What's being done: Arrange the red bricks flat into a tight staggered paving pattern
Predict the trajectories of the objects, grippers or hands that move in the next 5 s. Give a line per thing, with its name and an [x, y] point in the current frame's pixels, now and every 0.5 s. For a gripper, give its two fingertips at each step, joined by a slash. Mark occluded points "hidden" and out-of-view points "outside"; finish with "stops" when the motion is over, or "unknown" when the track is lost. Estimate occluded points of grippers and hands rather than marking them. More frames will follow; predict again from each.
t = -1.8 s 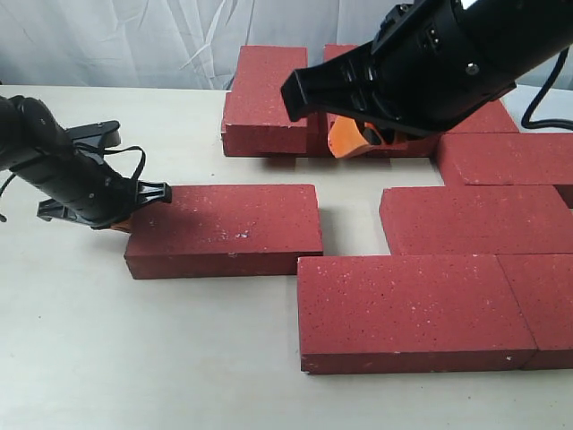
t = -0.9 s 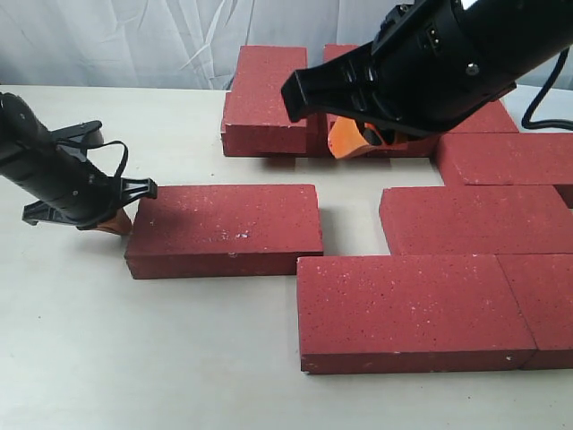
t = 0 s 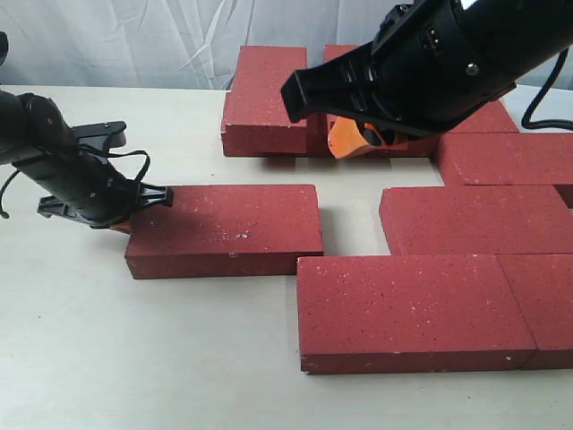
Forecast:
red brick: [225, 230] [225, 230] [225, 230] [225, 230] [225, 228] [225, 219] [226, 213] [236, 207] [263, 199] [272, 194] [274, 192]
robot's left gripper: [138, 236]/[139, 236] [120, 241]/[121, 241] [112, 217]/[113, 217] [111, 207]/[112, 207] [123, 217]/[124, 217] [132, 202]/[133, 202] [133, 216]/[133, 216] [143, 212]/[144, 212] [187, 181]/[187, 181] [163, 183]/[163, 183] [180, 203]/[180, 203]
robot's right gripper: [335, 147]/[335, 147] [320, 176]/[320, 176] [289, 210]/[289, 210] [234, 270]/[234, 270] [233, 266]/[233, 266] [232, 253]/[232, 253] [234, 238]/[234, 238] [237, 235]/[237, 235] [252, 236]/[252, 236] [304, 230]/[304, 230] [298, 231]/[298, 231]

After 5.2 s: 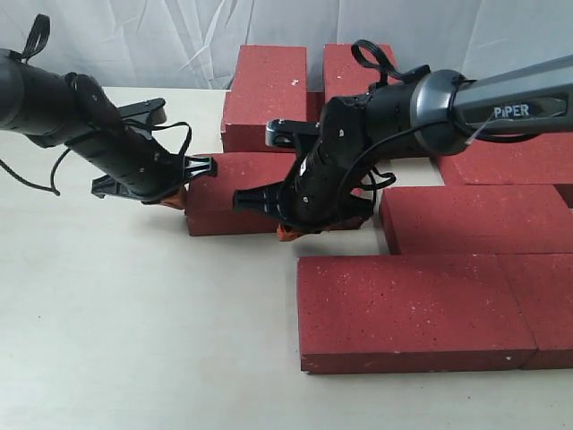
red brick: [274, 192] [299, 186] [302, 182] [304, 180] [310, 176] [319, 173] [338, 172] [355, 171] [363, 171] [370, 171] [376, 171]
red brick with white chip: [267, 99] [271, 99] [271, 99] [271, 99] [271, 99] [272, 99] [274, 97] [280, 96] [283, 96] stops
robot's left gripper: [189, 205]/[189, 205] [215, 191]/[216, 191] [205, 186]/[205, 186] [204, 193]/[205, 193] [208, 190]/[208, 190] [236, 189]/[236, 189] [257, 187]/[257, 186] [272, 184]/[273, 184] [284, 184]/[284, 184] [297, 189]/[297, 189] [281, 207]/[281, 206]
robot's right gripper: [281, 237]/[281, 237] [295, 220]/[295, 220] [317, 223]/[317, 223] [338, 214]/[338, 214] [333, 206]/[333, 206] [327, 184]/[327, 184] [326, 183]/[326, 183] [328, 185]/[328, 185] [329, 186]/[329, 186] [330, 187]/[330, 187] [333, 167]/[333, 167]

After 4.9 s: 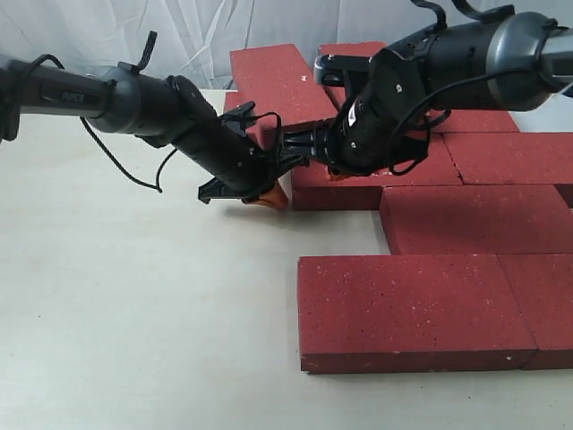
robot's left gripper: [288, 205]/[288, 205] [256, 196]/[257, 196] [218, 196]/[219, 196] [217, 139]/[218, 139] [199, 111]/[200, 111] [202, 120]/[203, 120] [212, 114]/[212, 114] [226, 127]/[226, 127] [232, 128]/[233, 128] [239, 130]/[239, 130] [235, 114]/[235, 114]
robot's right gripper: [331, 175]/[331, 175] [374, 158]/[374, 158] [430, 139]/[430, 139] [396, 92]/[396, 92] [334, 112]/[334, 112] [361, 131]/[361, 131] [353, 96]/[353, 96] [347, 110]/[347, 110] [327, 119]/[327, 119] [320, 124]/[320, 124] [312, 122]/[312, 122]

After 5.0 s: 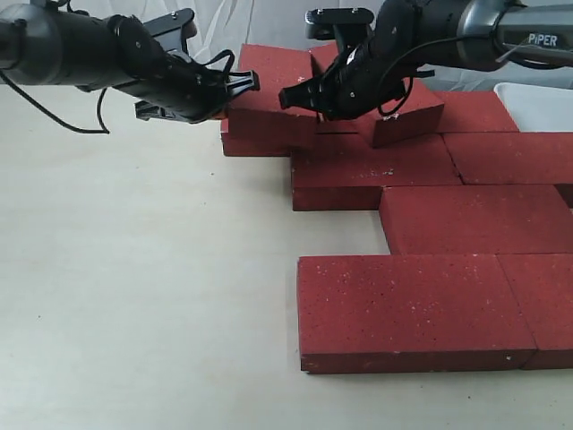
red brick with white chip: [274, 95] [217, 135] [170, 209] [167, 239] [167, 239] [165, 229] [163, 216] [161, 208] [161, 209] [157, 207] [157, 221]
robot's left gripper: [235, 114]/[235, 114] [175, 163]/[176, 163] [122, 248]/[123, 248] [105, 279]/[106, 279] [57, 213]/[58, 213] [56, 192]/[57, 192] [62, 184]/[62, 184] [15, 164]/[16, 163] [19, 160]/[19, 160] stops
robot's right gripper: [312, 122]/[312, 122] [255, 158]/[255, 158] [216, 228]/[216, 228] [237, 260]/[237, 260] [210, 249]/[210, 249] [208, 299]/[208, 299] [264, 229]/[264, 229] [174, 206]/[174, 206] [165, 231]/[165, 231] [200, 266]/[200, 266] [164, 229]/[164, 229]

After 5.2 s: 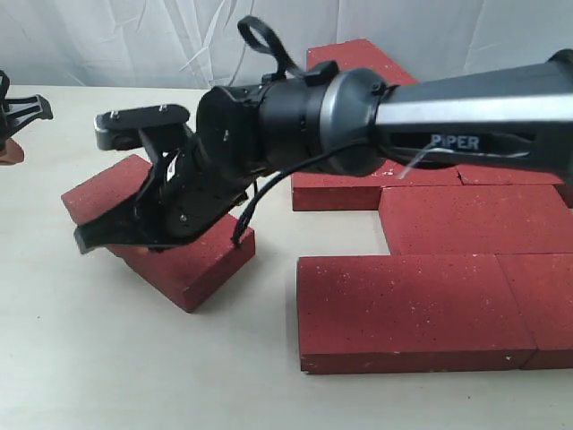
red brick with white chip: [158, 232] [158, 232] [165, 215] [167, 211] [167, 211] [166, 212] [164, 217] [164, 220] [167, 219] stops
robot's left gripper: [20, 156]/[20, 156] [21, 155]/[21, 155] [21, 155]/[21, 155] [35, 180]/[36, 180] [53, 202]/[53, 202] [79, 210]/[79, 210] [76, 225]/[77, 225] [71, 228]/[72, 228] [80, 225]/[81, 225] stops
robot's right gripper: [136, 248]/[136, 248] [155, 320]/[155, 320] [228, 269]/[228, 269] [276, 201]/[276, 201] [268, 211]/[268, 211] [266, 217]/[266, 217] [261, 235]/[261, 235] [270, 235]/[270, 235] [261, 210]/[261, 210] [264, 213]/[264, 213] [282, 216]/[282, 216]

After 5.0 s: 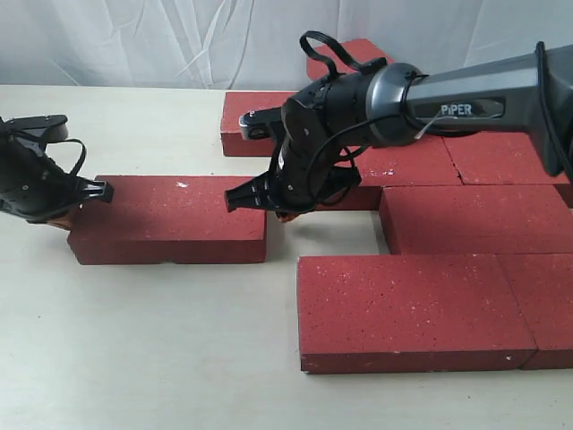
red brick with white chip: [170, 219] [173, 224] [183, 231] [196, 235] [210, 234] [224, 230] [226, 228] [227, 229] [233, 229] [272, 234] [272, 234]
robot's left gripper: [83, 226]/[84, 226] [88, 241]/[88, 241] [96, 251]/[96, 251] [112, 254]/[113, 254] [128, 247]/[128, 247] [138, 238]/[138, 238] [119, 234]/[120, 233] [148, 234]/[148, 234] [136, 230]/[136, 230] [169, 239]/[169, 239] [167, 235]/[167, 235]
robot's right gripper: [282, 216]/[282, 216] [270, 229]/[270, 229] [282, 236]/[282, 236] [305, 235]/[305, 235] [329, 180]/[329, 180] stops

